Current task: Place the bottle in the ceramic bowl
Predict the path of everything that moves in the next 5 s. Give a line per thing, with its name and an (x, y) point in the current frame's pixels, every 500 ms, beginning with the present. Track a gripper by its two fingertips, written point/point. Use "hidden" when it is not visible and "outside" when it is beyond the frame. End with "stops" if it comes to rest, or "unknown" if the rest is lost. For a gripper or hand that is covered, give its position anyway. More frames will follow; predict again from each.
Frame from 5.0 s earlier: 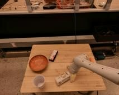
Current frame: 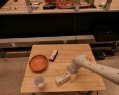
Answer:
robot's right gripper: (70, 81)/(67, 69) (70, 81)/(67, 69) (70, 81)/(67, 69) (70, 79)/(67, 70) (70, 80)/(67, 69) (71, 80)/(67, 69) (64, 81)/(59, 69) (62, 82)/(55, 71) (65, 85)/(57, 73) (66, 85)/(59, 75) (65, 80)/(63, 77)

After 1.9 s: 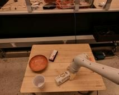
white carton bottle: (63, 78) (64, 78) (64, 78) (64, 78) (64, 78) (64, 78) (64, 78) (65, 78) (64, 76) (63, 71) (60, 68)
robot's right gripper: (70, 80)/(67, 69) (71, 80)/(67, 69) (66, 81)/(61, 69) (62, 81)/(55, 71) (64, 84)/(57, 73) (66, 85)/(59, 74) (66, 81)/(62, 76) (64, 78)/(63, 77) (66, 80)/(61, 72) (64, 75)/(61, 71) (61, 69)/(60, 68)

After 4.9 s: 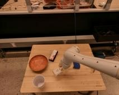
white carton bottle: (61, 69) (58, 65) (55, 62) (53, 60) (49, 59) (45, 58) (43, 58) (42, 58) (42, 57) (41, 57) (40, 56)
robot's right gripper: (61, 70)/(61, 69) (57, 66)/(57, 65) (55, 63)/(55, 63) (52, 61)/(52, 61) (47, 60)/(47, 60) (44, 60)/(43, 59) (43, 60)/(42, 59) (43, 60)/(41, 58) (42, 60)/(40, 58) (43, 60)/(38, 56) (44, 60)/(38, 56)

